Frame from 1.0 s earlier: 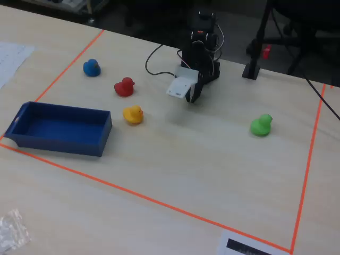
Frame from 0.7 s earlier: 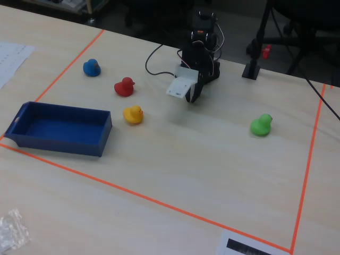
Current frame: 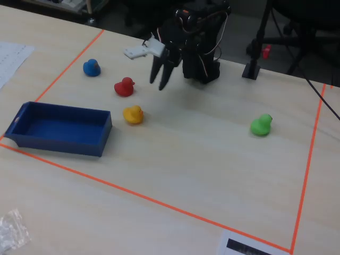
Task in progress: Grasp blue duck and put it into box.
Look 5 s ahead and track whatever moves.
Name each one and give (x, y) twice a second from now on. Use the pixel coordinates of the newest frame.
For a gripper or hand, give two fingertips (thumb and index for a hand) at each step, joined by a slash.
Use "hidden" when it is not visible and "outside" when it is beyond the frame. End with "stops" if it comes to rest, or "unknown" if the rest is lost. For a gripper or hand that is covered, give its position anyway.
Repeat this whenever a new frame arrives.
blue rubber duck: (92, 68) (92, 68) (92, 68) (92, 68) (92, 68) (92, 68) (92, 68) (91, 67) (90, 65) (71, 60) (69, 93)
gripper: (148, 85)/(154, 91) (71, 18)/(65, 21) (56, 11)/(49, 16) (72, 31)/(68, 42) (80, 36)/(76, 48) (84, 47)/(80, 59) (90, 56)/(87, 68) (93, 63)/(91, 73) (93, 64)/(93, 66) (70, 55)/(70, 55) (65, 96)/(65, 97)

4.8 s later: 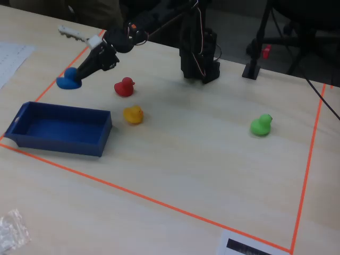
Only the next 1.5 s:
blue rubber duck: (69, 79) (69, 114) (80, 134) (87, 138)
human hand on the left: outside (66, 13)/(57, 14) (74, 13)/(67, 15) (81, 14)/(74, 18)
gripper: (71, 80)/(72, 81) (56, 113)/(56, 115) (81, 100)/(82, 104) (166, 103)/(166, 103)

